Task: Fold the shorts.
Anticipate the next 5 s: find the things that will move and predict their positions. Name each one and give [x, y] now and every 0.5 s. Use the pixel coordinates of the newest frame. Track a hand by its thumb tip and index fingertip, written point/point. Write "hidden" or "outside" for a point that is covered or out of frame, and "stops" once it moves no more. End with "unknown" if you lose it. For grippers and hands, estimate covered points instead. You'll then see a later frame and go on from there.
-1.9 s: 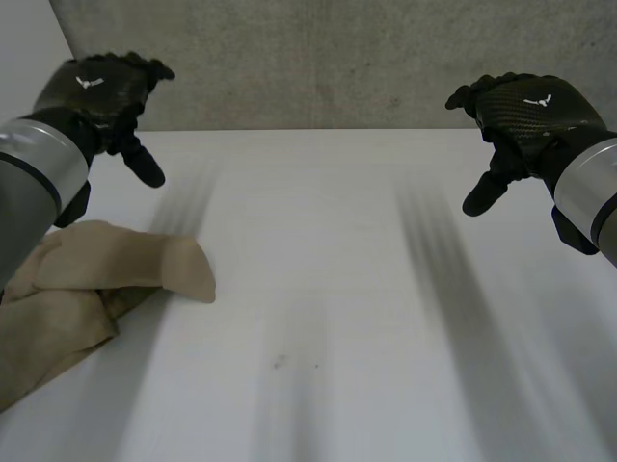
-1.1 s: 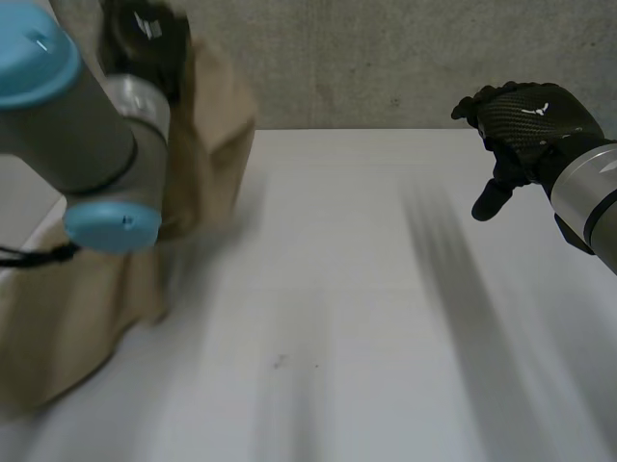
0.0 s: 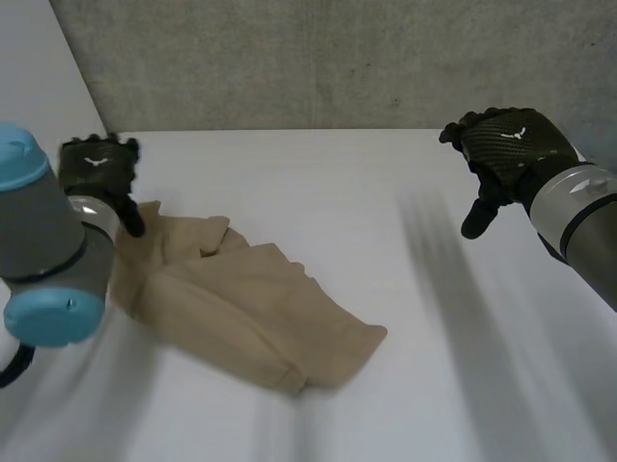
khaki shorts: [229, 292] [229, 292] [257, 293] [285, 295] [307, 296] [306, 295] [305, 291] [303, 277] [293, 203] [217, 332] [210, 346]
left robot hand: [138, 232]/[134, 147] [184, 363]/[228, 286] [196, 334]/[226, 248] [208, 304]/[224, 211] [211, 304]/[217, 203] [186, 403]/[206, 299] [217, 426]/[242, 333] [247, 368]/[264, 305] [129, 133]/[144, 97] [167, 178]/[178, 120] [176, 208]/[196, 155]
right robot hand: [469, 233]/[443, 139] [468, 237]/[442, 144] [472, 252]/[439, 162] [477, 268]/[437, 179] [469, 293]/[424, 214] [423, 333]/[388, 286] [424, 280]/[406, 251] [436, 248]/[419, 218] [505, 95]/[492, 68] [494, 146]/[477, 117] [393, 255]/[371, 205]

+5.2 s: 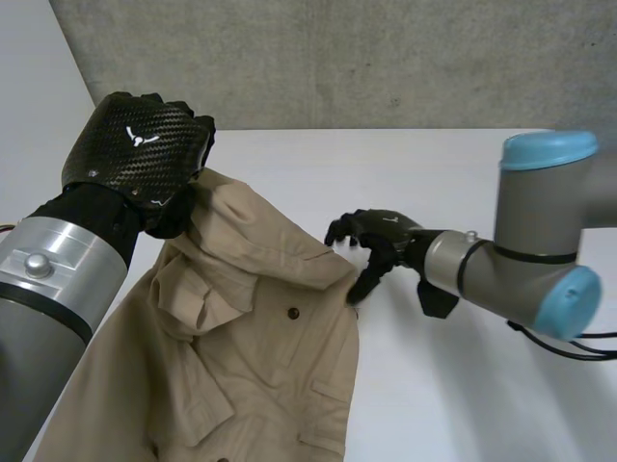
khaki shorts: [207, 351] [264, 261] [305, 205] [301, 245] [301, 245] [294, 239] [268, 224] [283, 283] [309, 307] [341, 291] [355, 269]
left robot hand: [179, 219]/[202, 168] [194, 230]/[213, 185] [198, 247]/[212, 197] [175, 282]/[182, 209] [189, 318]/[194, 264] [186, 304]/[190, 272] [115, 222]/[129, 179] [104, 322]/[146, 256] [129, 282]/[172, 217] [223, 213]/[244, 176] [254, 209]/[269, 168]
right robot hand: [353, 298]/[329, 241] [389, 257]/[369, 212] [417, 237]/[402, 203] [419, 275]/[406, 245] [417, 279]/[404, 249] [421, 273]/[407, 242] [447, 258]/[422, 222] [489, 317]/[440, 272] [513, 306]/[454, 251] [483, 273]/[452, 236] [472, 248]/[457, 212]

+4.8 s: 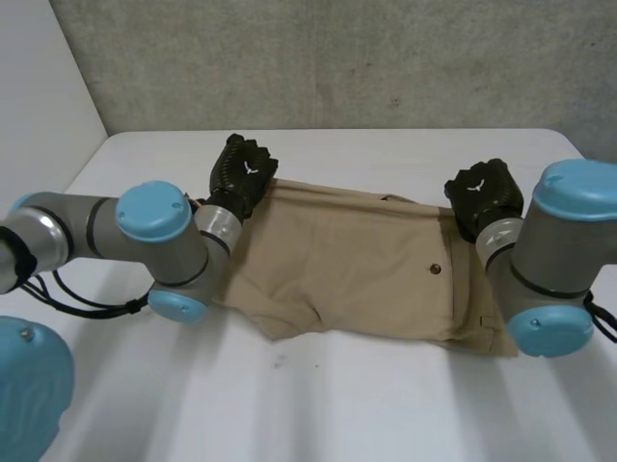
khaki shorts: [355, 268] [357, 272] [358, 276] [359, 277] [415, 283] [375, 280] [355, 298] [358, 301] [356, 300] [391, 261] [451, 192]
left robot hand: [258, 200]/[272, 173] [247, 222]/[264, 160] [235, 243]/[256, 146] [227, 281]/[249, 180] [221, 290]/[243, 188] [220, 290]/[241, 189] [259, 247]/[281, 142] [309, 329]/[317, 249] [177, 167]/[180, 39] [175, 178]/[180, 56] [171, 173]/[175, 48]
right robot hand: [468, 233]/[452, 200] [479, 271]/[465, 230] [489, 309]/[478, 260] [488, 341]/[475, 292] [569, 293]/[550, 251] [376, 312]/[334, 273] [381, 243]/[352, 155] [418, 301]/[399, 229] [490, 145]/[495, 31] [491, 158]/[491, 44] [491, 166]/[488, 52]

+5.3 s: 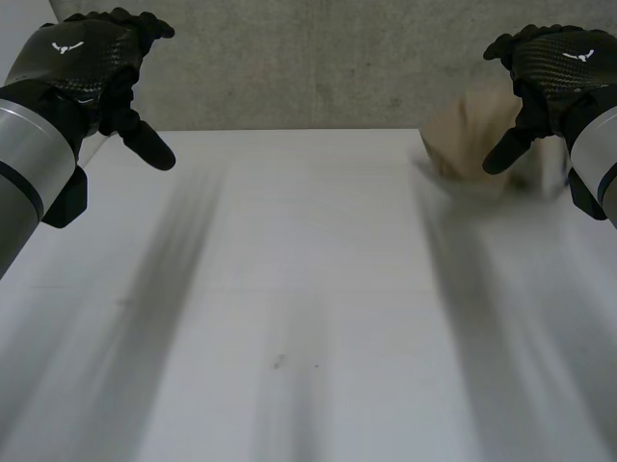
khaki shorts: [496, 140] [341, 175] [185, 210] [86, 234] [72, 243] [72, 243] [137, 213] [224, 201] [310, 274] [304, 260] [272, 188]
left robot hand: [168, 164]/[171, 34] [169, 165]/[171, 35] [170, 166]/[172, 37] [151, 170]/[154, 53] [100, 180]/[107, 90] [34, 203]/[38, 163] [117, 148]/[122, 113] [217, 109]/[227, 56] [237, 213]/[256, 113] [205, 250]/[227, 184] [196, 0]/[207, 0]
right robot hand: [490, 168]/[487, 56] [486, 172]/[482, 60] [482, 176]/[476, 65] [479, 180]/[472, 70] [477, 185]/[468, 76] [475, 189]/[463, 81] [480, 179]/[469, 68] [485, 170]/[475, 59] [473, 198]/[453, 95] [441, 259]/[399, 173] [458, 233]/[420, 142]

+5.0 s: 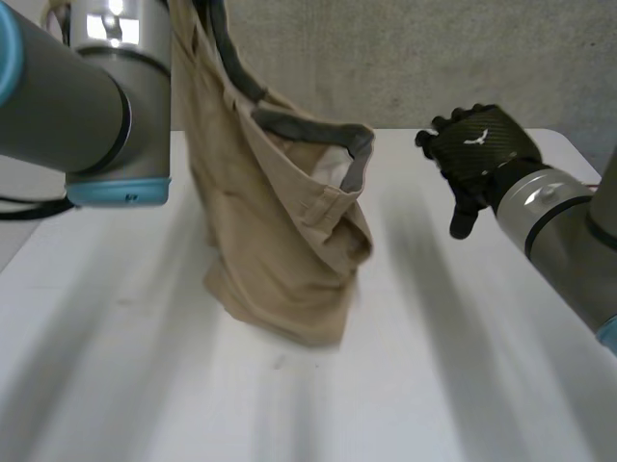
khaki shorts: [272, 188] [246, 168] [323, 279] [304, 255] [307, 258] [342, 296] [342, 296] [340, 289] [337, 275] [329, 233] [337, 265]
left robot hand: [196, 0]/[207, 0] [236, 0]/[251, 0] [398, 154]/[438, 55] [268, 94]/[284, 29] [331, 106]/[343, 50] [309, 151]/[325, 33] [203, 236]/[213, 139] [177, 319]/[191, 234] [189, 324]/[199, 263] [172, 222]/[178, 176] [187, 169]/[196, 127]
right robot hand: [458, 233]/[420, 142] [477, 201]/[443, 101] [556, 154]/[533, 40] [486, 235]/[440, 128] [476, 224]/[428, 115] [473, 264]/[421, 154] [440, 373]/[388, 277] [413, 406]/[373, 331] [443, 326]/[413, 263] [512, 215]/[490, 155] [529, 170]/[507, 118]

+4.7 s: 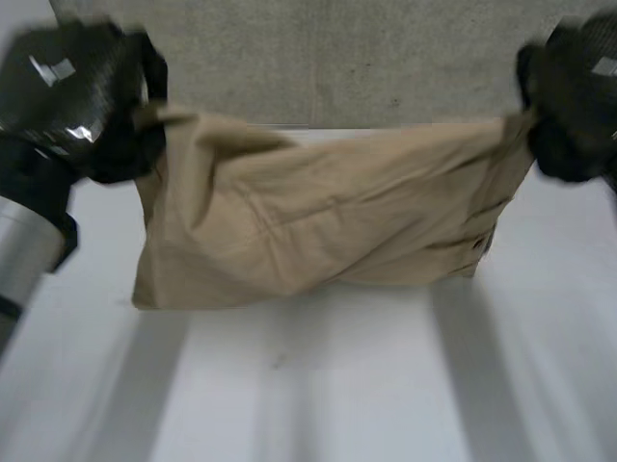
khaki shorts: [323, 207] [347, 303] [333, 250] [337, 262] [337, 260] [337, 259] [338, 258] [343, 255] [342, 270] [330, 281] [330, 283]
left robot hand: [154, 149]/[159, 101] [209, 183]/[221, 144] [219, 119]/[218, 27] [220, 214]/[233, 124] [231, 269]/[243, 186] [241, 324]/[253, 248] [247, 361]/[259, 294] [236, 326]/[246, 276] [227, 311]/[237, 262] [208, 320]/[220, 259] [239, 425]/[265, 358]
right robot hand: [545, 159]/[525, 101] [519, 178]/[495, 130] [450, 148]/[441, 65] [473, 244]/[448, 167] [479, 260]/[456, 199] [484, 276]/[463, 232] [489, 289]/[471, 258] [496, 289]/[477, 259] [495, 299]/[475, 270] [479, 301]/[464, 271] [478, 295]/[465, 267]

